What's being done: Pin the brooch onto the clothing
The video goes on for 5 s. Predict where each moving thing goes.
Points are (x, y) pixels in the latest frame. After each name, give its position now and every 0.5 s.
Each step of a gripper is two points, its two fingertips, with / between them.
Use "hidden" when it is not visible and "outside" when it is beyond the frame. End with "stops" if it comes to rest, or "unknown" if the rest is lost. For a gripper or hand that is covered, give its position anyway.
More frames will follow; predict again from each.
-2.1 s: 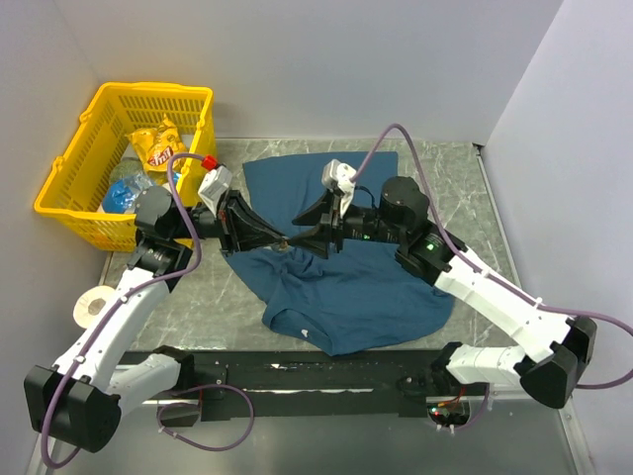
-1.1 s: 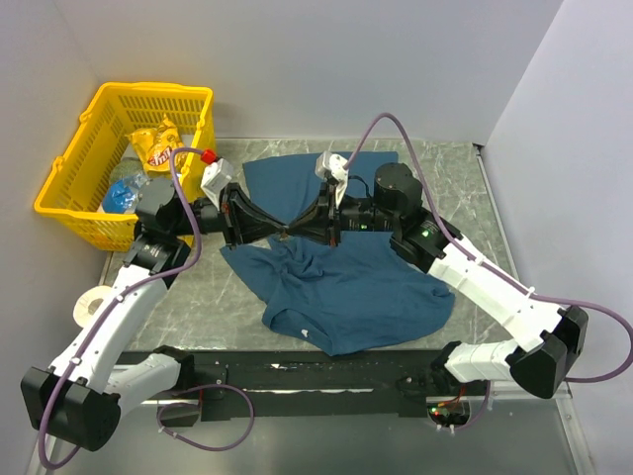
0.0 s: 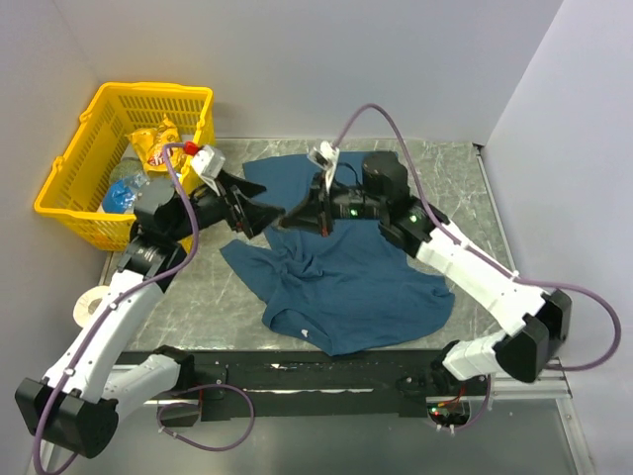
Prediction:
small round silver brooch: (279, 225) (276, 235) (277, 240) (281, 244) (281, 245) (278, 256) (274, 263) (275, 269) (282, 263) (287, 256) (287, 255)
robot's left gripper: (264, 188)/(283, 208) (245, 228)/(250, 227) (251, 269)/(251, 269) (230, 279)/(230, 279) (242, 256)/(242, 256) (254, 266)/(254, 266) (235, 279)/(235, 279) (234, 279)/(234, 279) (233, 279)/(233, 279) (232, 279)/(232, 279) (244, 248)/(255, 247)
robot's right gripper: (282, 220)/(282, 220) (281, 236)/(281, 236) (282, 240)/(282, 240) (284, 246)/(284, 246) (283, 246)/(283, 246) (279, 254)/(279, 254) (276, 260)/(276, 260) (278, 268)/(278, 268) (288, 270)/(288, 270) (289, 253)/(289, 253) (291, 253)/(291, 253)

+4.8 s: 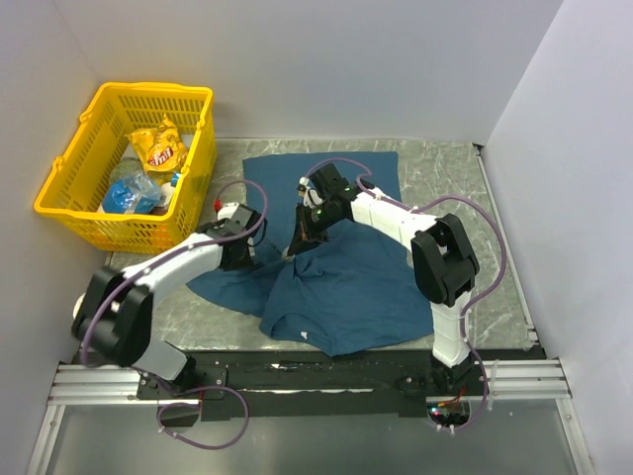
robot's left gripper: (229, 265)/(239, 263) (263, 260)/(272, 259) (278, 264)/(279, 264) (271, 267)/(278, 267) (273, 263)/(288, 264) (286, 276)/(286, 276) (279, 276)/(279, 276) (274, 277)/(274, 277) stops
robot's right gripper: (291, 254)/(291, 254) (291, 253)/(291, 253) (292, 255)/(292, 255) (294, 257)/(294, 257) (293, 256)/(293, 256) (293, 257)/(293, 257) (296, 258)/(296, 258) (298, 258)/(298, 258) (295, 254)/(295, 254) (280, 242)/(280, 242) (278, 255)/(278, 255)

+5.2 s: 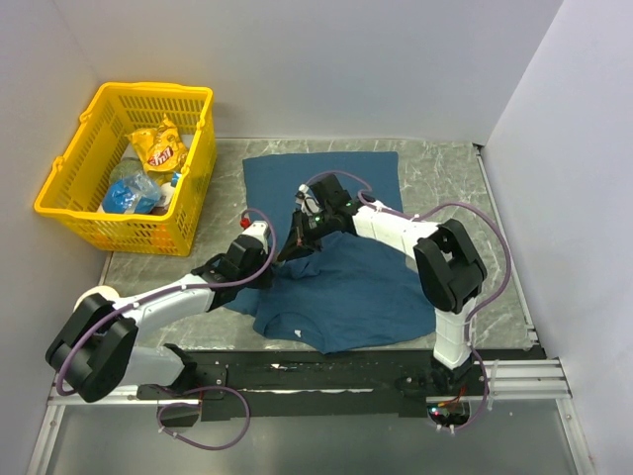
robot's left gripper: (272, 274)/(272, 274) (273, 275)/(273, 275) (273, 275)/(273, 275) (273, 275)/(273, 275) (274, 276)/(274, 276) (273, 276)/(273, 276) (274, 275)/(274, 275) (271, 278)/(272, 278) (257, 257)/(284, 261) (276, 244)/(298, 251) (288, 233)/(302, 238)
robot's right gripper: (280, 260)/(280, 260) (282, 268)/(282, 268) (283, 266)/(283, 266) (285, 263)/(285, 263) (289, 258)/(289, 258) (280, 254)/(280, 254) (283, 253)/(283, 253) (285, 247)/(285, 247) (295, 243)/(295, 243) (296, 232)/(296, 232) (297, 234)/(297, 234)

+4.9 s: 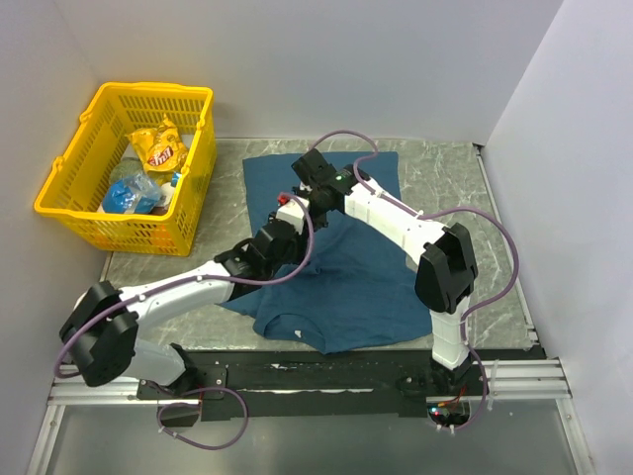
small round silver brooch: hidden hidden hidden (273, 240) (271, 261) stops
robot's left gripper: (287, 235)/(304, 241) (294, 232)/(295, 232) (289, 236)/(289, 236) (271, 244)/(272, 244) (268, 265)/(268, 265) (268, 261)/(268, 261) (270, 265)/(270, 265) (272, 270)/(273, 270) (277, 264)/(277, 265) (277, 261)/(277, 261) (270, 264)/(270, 264)
robot's right gripper: (296, 234)/(296, 234) (296, 229)/(296, 229) (288, 227)/(307, 230) (294, 222)/(318, 225) (290, 256)/(307, 250) (285, 268)/(302, 260) (285, 267)/(295, 260) (287, 261)/(287, 261) stops

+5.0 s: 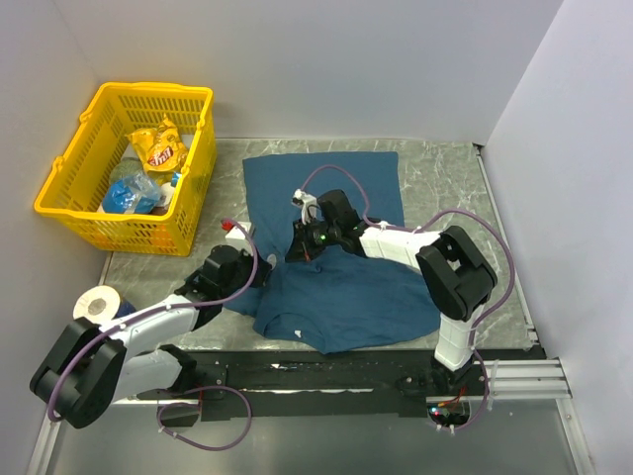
small round silver brooch: (271, 261) (273, 259) (278, 256) (276, 258) (276, 257) (278, 258) (281, 257) (283, 257) (283, 256) (298, 258) (299, 256)
robot's left gripper: (269, 265)/(269, 265) (270, 263)/(270, 263) (277, 261)/(277, 261) (275, 265)/(275, 265) (273, 260)/(273, 260) (276, 262)/(276, 262) (280, 262)/(280, 262) (282, 263)/(282, 263) (283, 262)/(283, 262) (294, 262)/(294, 262) (297, 259)/(297, 260)

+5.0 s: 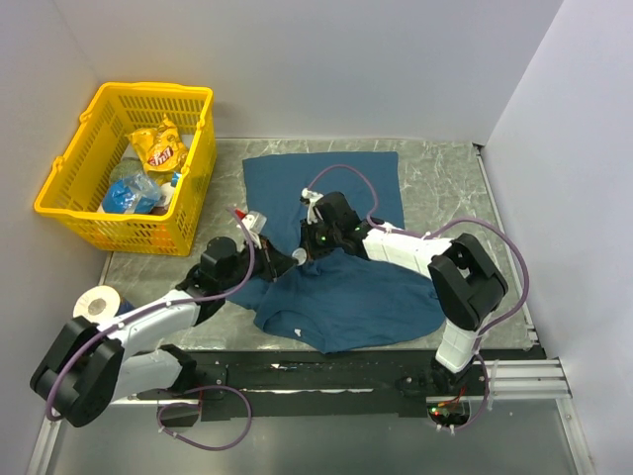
small round silver brooch: (299, 256) (274, 249) (267, 247) (274, 257) (279, 257) (281, 256) (278, 259) (274, 261) (277, 262) (282, 259) (285, 257)
robot's left gripper: (296, 260)/(296, 260) (271, 254)/(272, 254) (265, 253)/(265, 253) (272, 262)/(272, 262) (276, 262)/(277, 262) (279, 260)/(279, 260) (277, 261)/(277, 261) (271, 264)/(271, 264) (274, 266)/(275, 266) (280, 263)/(280, 263) (283, 261)/(283, 261)
robot's right gripper: (297, 256)/(297, 256) (294, 251)/(297, 250) (289, 255)/(300, 249) (290, 259)/(298, 255) (291, 258)/(295, 256) (290, 258)/(301, 253) (298, 249)/(311, 244) (296, 251)/(309, 246) stops

